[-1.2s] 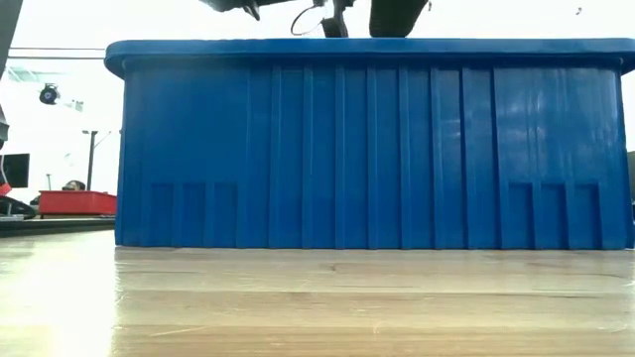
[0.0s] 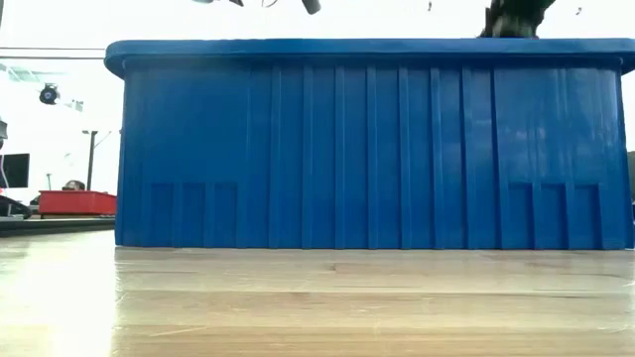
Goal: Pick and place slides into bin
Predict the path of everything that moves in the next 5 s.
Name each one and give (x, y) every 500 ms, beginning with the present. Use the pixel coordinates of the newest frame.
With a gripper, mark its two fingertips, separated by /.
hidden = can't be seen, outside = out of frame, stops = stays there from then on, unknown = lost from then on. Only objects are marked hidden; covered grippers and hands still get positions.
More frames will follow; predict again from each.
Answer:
right gripper: (488, 91)/(506, 93) (501, 134)/(526, 136) (489, 136)/(510, 138) (476, 137)/(494, 140) (471, 128)/(485, 131) (492, 74)/(502, 75) (513, 20)/(520, 20) (502, 16)/(506, 11) (499, 20)/(502, 12) (498, 26)/(502, 18) (496, 30)/(500, 22)

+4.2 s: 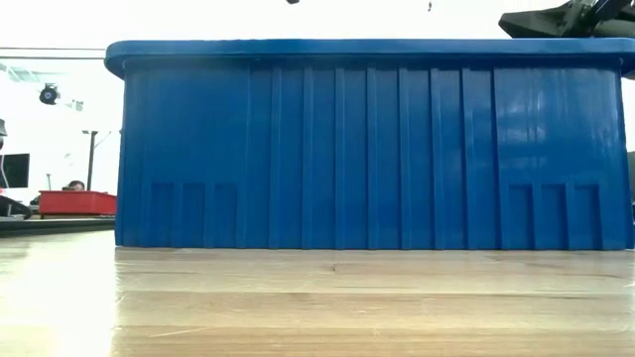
left gripper: outside outside (145, 36)/(135, 39) (162, 33)/(156, 36) (164, 29)/(160, 33) (154, 28)/(150, 31) stops

